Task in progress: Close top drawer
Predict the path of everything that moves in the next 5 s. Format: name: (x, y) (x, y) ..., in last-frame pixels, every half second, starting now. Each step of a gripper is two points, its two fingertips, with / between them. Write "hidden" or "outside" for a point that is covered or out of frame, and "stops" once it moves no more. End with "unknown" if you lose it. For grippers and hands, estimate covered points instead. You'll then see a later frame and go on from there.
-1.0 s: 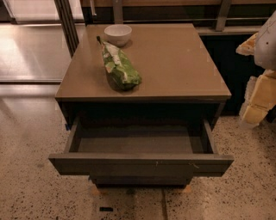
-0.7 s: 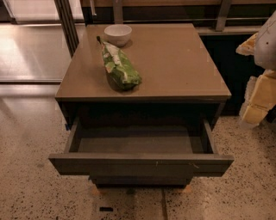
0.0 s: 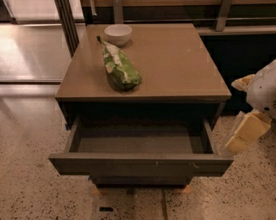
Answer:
gray wooden drawer: (141, 148) (141, 148) (141, 148) (141, 148) (141, 148) (141, 148) (141, 148) (141, 145) (141, 141) (141, 132) (141, 128)
robot gripper with yellow fingers: (232, 85)/(223, 153) (213, 122)/(202, 159) (201, 141)/(197, 150) (198, 151)/(197, 153) (192, 171)/(192, 174) (185, 173)/(185, 176) (178, 175)/(178, 178) (178, 167)/(178, 170) (179, 159)/(179, 161) (180, 145)/(180, 147) (180, 139)/(180, 141)

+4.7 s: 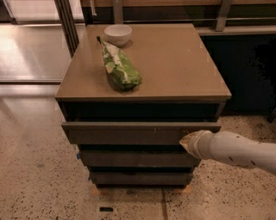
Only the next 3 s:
robot gripper with yellow fingers: (180, 141)/(180, 143) (180, 139)/(180, 140) (179, 145)/(179, 147) (178, 153)/(178, 155) (179, 157)/(179, 159) (182, 153)/(176, 162) (195, 144)/(170, 174)

